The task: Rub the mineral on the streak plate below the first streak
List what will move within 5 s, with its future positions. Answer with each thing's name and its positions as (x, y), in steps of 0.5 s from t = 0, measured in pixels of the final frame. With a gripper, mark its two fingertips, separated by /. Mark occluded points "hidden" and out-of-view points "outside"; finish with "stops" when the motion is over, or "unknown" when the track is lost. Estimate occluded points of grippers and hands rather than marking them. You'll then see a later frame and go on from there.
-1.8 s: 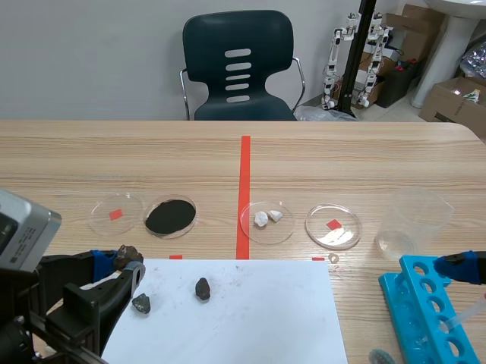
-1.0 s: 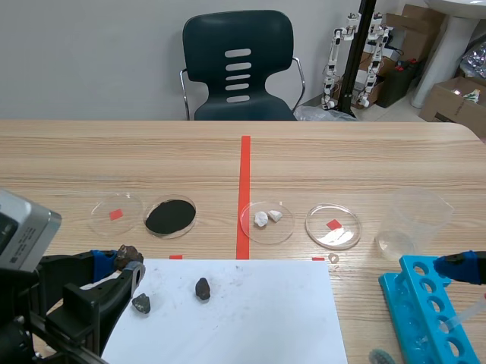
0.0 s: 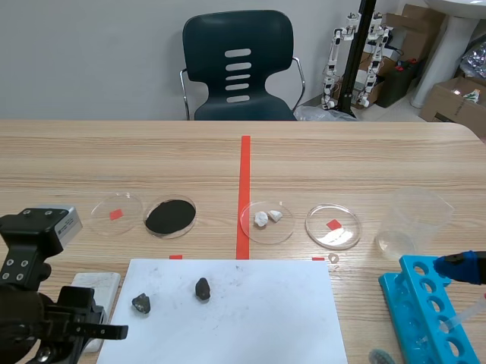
robot's left gripper: (84, 317)/(96, 317) (72, 326)/(84, 325) (69, 320)/(81, 319) (69, 317)/(80, 316) (65, 324)/(76, 323) (83, 325)/(93, 323) (50, 323)/(62, 323) (76, 321)/(87, 320) (67, 323)/(79, 322) (80, 318)/(91, 318) (52, 319)/(64, 318)

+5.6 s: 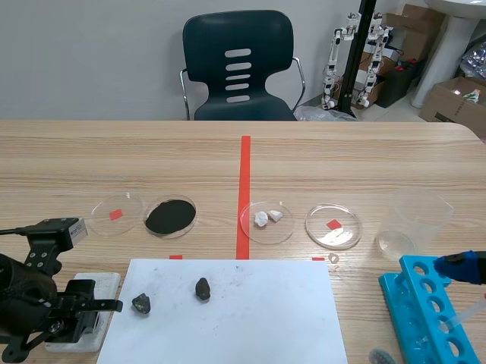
brown mineral rock: hidden hidden hidden hidden hidden hidden hidden hidden (107, 269) (137, 270) (167, 270)
robot's left gripper: (83, 324)/(94, 324) (42, 329)/(54, 328) (91, 324)/(101, 323) (53, 326)/(64, 325) (89, 329)/(100, 328) outside outside outside (107, 274)/(117, 279) (170, 276)/(179, 284) (170, 276)/(179, 284)

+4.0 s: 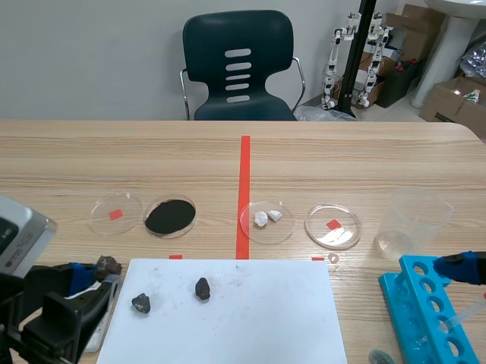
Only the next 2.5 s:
brown mineral rock: (107, 269) (137, 270) (167, 270) (179, 270) stops
robot's left gripper: (107, 274)/(117, 279) (170, 276)/(179, 284) stops

